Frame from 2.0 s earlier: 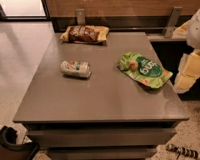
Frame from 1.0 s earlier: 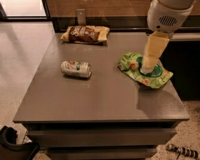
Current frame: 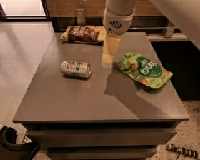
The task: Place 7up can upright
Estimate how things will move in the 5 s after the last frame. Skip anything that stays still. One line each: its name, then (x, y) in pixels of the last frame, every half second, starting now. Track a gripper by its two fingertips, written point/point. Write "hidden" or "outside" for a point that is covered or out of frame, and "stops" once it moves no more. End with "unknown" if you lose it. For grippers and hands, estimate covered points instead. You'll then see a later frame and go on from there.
robot gripper with yellow fingers: (106, 67)/(111, 50) (88, 68)/(93, 51) (79, 68)/(85, 52) (74, 69)/(79, 53) (69, 72)/(75, 55) (67, 75)/(73, 58) (67, 79)/(73, 62) (69, 80)/(74, 63) (72, 81)/(76, 63) (74, 77)/(76, 65) (75, 75)/(76, 65)

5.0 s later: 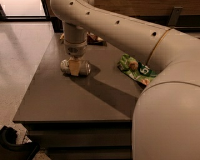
silver 7up can: (76, 68) (76, 67) (76, 66) (79, 62) (83, 60) (81, 58) (78, 58) (74, 61) (68, 63) (64, 64) (65, 64)
robot gripper with yellow fingers: (75, 75)/(76, 65) (75, 75)/(76, 65) (75, 74)/(77, 63) (78, 71)/(80, 60) (81, 68)/(84, 58) (78, 66)/(81, 55) (74, 66)/(77, 55) (69, 69)/(73, 57) (62, 70)/(68, 58) (58, 70)/(64, 59) (58, 71)/(65, 60)

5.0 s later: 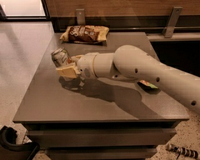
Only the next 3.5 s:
silver 7up can: (65, 64) (66, 64) (67, 65) (68, 65) (70, 67) (73, 71) (74, 72) (74, 72)
robot gripper with yellow fingers: (58, 71)/(65, 60) (59, 71)/(67, 60) (60, 71)/(69, 60) (61, 72)/(70, 61) (63, 74)/(72, 63) (66, 78)/(76, 67) (67, 79)/(77, 68) (66, 79)/(76, 68)

